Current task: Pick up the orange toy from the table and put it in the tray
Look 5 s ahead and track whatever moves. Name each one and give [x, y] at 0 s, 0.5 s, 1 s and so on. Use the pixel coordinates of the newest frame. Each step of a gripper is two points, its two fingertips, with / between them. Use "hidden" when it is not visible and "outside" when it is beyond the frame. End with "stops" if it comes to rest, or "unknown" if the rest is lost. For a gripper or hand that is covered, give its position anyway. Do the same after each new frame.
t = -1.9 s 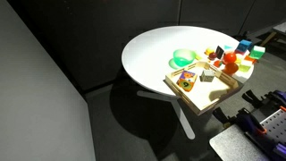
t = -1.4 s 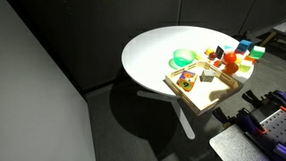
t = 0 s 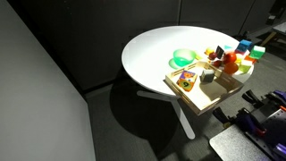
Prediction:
gripper: [277, 19]/[269, 25] [270, 25]/[261, 31] [269, 27]/[259, 33] [265, 28]/[256, 35] [252, 34]/[243, 40] [242, 44]/[236, 49] [238, 51]/[232, 56] [237, 55]/[231, 61] [238, 57]/[232, 63] stops

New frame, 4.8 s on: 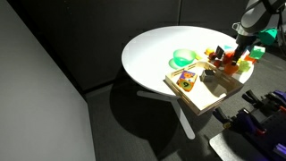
orange toy fruit: [231, 68] [231, 68] [231, 68] [231, 68] [231, 68] [231, 68] [230, 65] [228, 61] [224, 59] [215, 60] [207, 61]
gripper: [238, 58]/[233, 65] [237, 59]/[232, 66] [235, 58]/[231, 66] [233, 60]/[229, 67] [233, 62]/[228, 69] [231, 63]/[228, 69] [232, 62]/[229, 68] [231, 56]/[228, 61] [223, 52]/[220, 58] [213, 52]/[211, 57] [207, 56]/[205, 61]

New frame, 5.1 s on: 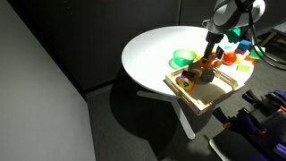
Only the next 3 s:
orange toy fruit: [206, 62] [202, 67] stops
gripper: [206, 57]/[204, 62] [206, 57]/[202, 64] [211, 58]/[208, 65] [222, 59]/[217, 65] [231, 56]/[225, 62] [235, 52]/[227, 58] [235, 48]/[225, 55]

